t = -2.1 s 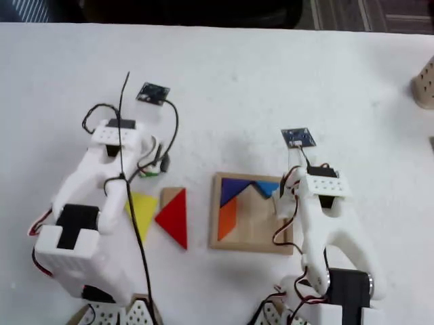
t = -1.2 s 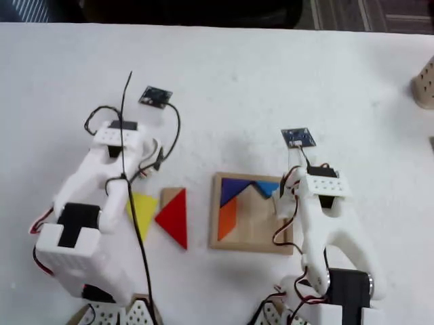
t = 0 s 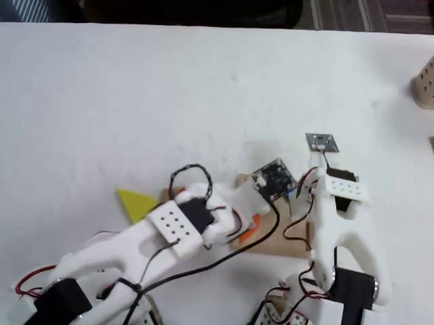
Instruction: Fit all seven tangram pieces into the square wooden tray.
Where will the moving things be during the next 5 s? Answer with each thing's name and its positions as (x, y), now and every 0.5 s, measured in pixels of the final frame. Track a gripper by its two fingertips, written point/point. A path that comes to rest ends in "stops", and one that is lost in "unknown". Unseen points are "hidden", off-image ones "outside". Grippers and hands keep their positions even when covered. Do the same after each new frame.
square wooden tray: (271, 216) (273, 216) (274, 217) (274, 217) (274, 217) (274, 217) (274, 217) (272, 215) (266, 207) (266, 207) (262, 205)
green square: hidden hidden hidden (273, 200) (274, 202) (275, 203) hidden hidden hidden hidden (264, 189)
purple triangle: hidden hidden (254, 190) (254, 190) (254, 190) hidden hidden (253, 188) (246, 182) hidden (243, 180)
small blue triangle: (290, 190) (292, 191) (294, 192) (294, 192) (294, 192) (294, 192) (294, 192) (292, 190) (285, 183) hidden (282, 182)
orange parallelogram: (248, 221) (249, 221) (250, 221) (250, 221) (250, 221) (250, 221) hidden hidden hidden (242, 212) (238, 210)
left gripper: (229, 207)/(241, 224) (236, 202)/(248, 220) (239, 195)/(252, 212) (235, 184)/(249, 199) (225, 189)/(237, 200) (238, 203)/(247, 211) (264, 211)/(270, 218) (279, 212)/(284, 219) (272, 201)/(277, 208) (217, 176)/(224, 181) (137, 152)/(146, 154)
right gripper: (315, 208)/(305, 206) (330, 218)/(320, 215) (337, 224)/(328, 220) (332, 224)/(323, 221) (330, 223)/(321, 221) (330, 223)/(321, 221) (329, 223)/(320, 221) (328, 223)/(318, 221) (326, 223)/(317, 220) (326, 222)/(317, 219) (319, 219)/(310, 217)

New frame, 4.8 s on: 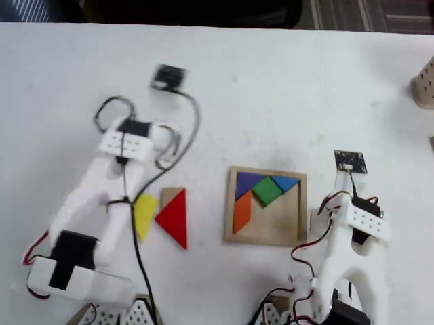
square wooden tray: (266, 207) (255, 202) (248, 199) stops
green square: (267, 190) (258, 186) (251, 183) stops
purple triangle: (246, 182) (237, 177) (232, 173) stops
small blue triangle: (285, 183) (277, 179) (271, 177) stops
orange parallelogram: (242, 212) (231, 206) (224, 201) stops
left gripper: (153, 153)/(161, 156) (106, 151)/(115, 152) (95, 152)/(104, 152) (117, 165)/(126, 166) (145, 184)/(154, 189) (157, 190)/(172, 200) (162, 190)/(177, 201) (166, 190)/(179, 201) (167, 190)/(179, 200) (167, 190)/(179, 200) (160, 186)/(173, 194)
right gripper: (327, 221)/(317, 219) (304, 214)/(295, 214) (293, 205)/(283, 205) (283, 208)/(273, 209) (279, 211)/(270, 213) stops

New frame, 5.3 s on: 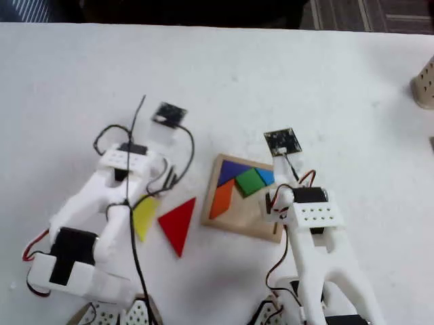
left gripper: (153, 182)/(167, 188) (142, 174)/(157, 177) (153, 171)/(169, 175) (173, 174)/(190, 179) (223, 195)/(235, 205) (232, 201)/(237, 217) (232, 200)/(237, 221) (233, 210)/(239, 232) (238, 210)/(245, 231) (232, 204)/(243, 220) (247, 212)/(254, 219)
right gripper: (281, 211)/(271, 213) (281, 211)/(271, 213) (283, 210)/(273, 212) (284, 210)/(275, 211) (284, 210)/(275, 212) (284, 212)/(275, 213) (284, 212)/(275, 213) (287, 211)/(277, 212) (295, 209)/(285, 209) (329, 202)/(320, 199) (349, 198)/(340, 194)

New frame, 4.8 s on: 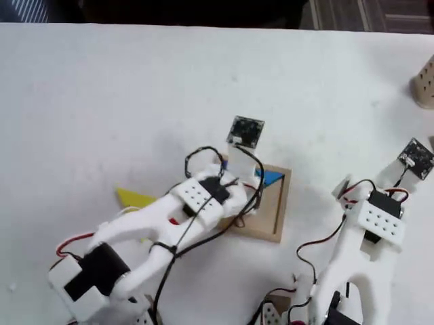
left gripper: (229, 201)/(241, 213) (254, 219)/(260, 226) (262, 231)/(267, 237) (259, 227)/(264, 232) (254, 219)/(259, 224) (238, 209)/(244, 213) (234, 204)/(240, 209) (252, 213)/(257, 217) (269, 221)/(274, 226) (266, 217)/(271, 222) (263, 216)/(268, 221)
right gripper: (349, 198)/(340, 194) (349, 198)/(340, 193) (348, 198)/(339, 193) (346, 197)/(337, 193) (344, 196)/(335, 192) (341, 194)/(332, 190) (341, 194)/(332, 190) (338, 193)/(329, 189) (334, 192)/(325, 188) stops

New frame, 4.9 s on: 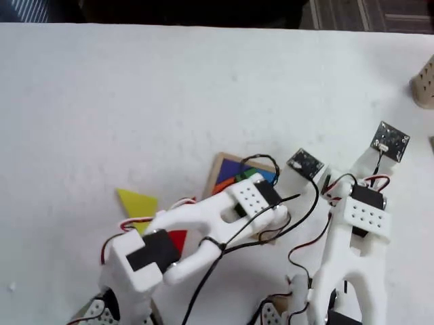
large yellow triangle: (139, 211) (139, 211) (139, 211) (139, 211) (139, 211) (139, 211) (139, 211) (139, 211) (139, 211) (140, 211) (133, 219)
left gripper: (264, 217)/(269, 222) (256, 212)/(262, 217) (244, 202)/(250, 207) (235, 196)/(240, 200) (171, 162)/(178, 165) (128, 169)/(136, 169) (120, 194)/(129, 195) (116, 196)/(158, 191) (117, 201)/(160, 193) (119, 204)/(160, 197) (123, 204)/(150, 200)

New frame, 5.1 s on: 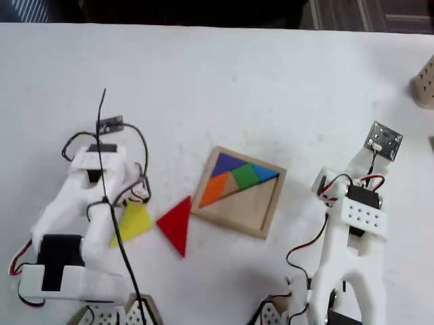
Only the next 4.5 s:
left gripper: (123, 204)/(147, 200) (123, 206)/(153, 209) (121, 208)/(159, 220) (120, 209)/(156, 226) (118, 211)/(151, 225) (119, 211)/(150, 225) (110, 206)/(145, 228) (96, 196)/(133, 229) (97, 197)/(131, 235) (108, 208)/(139, 245)

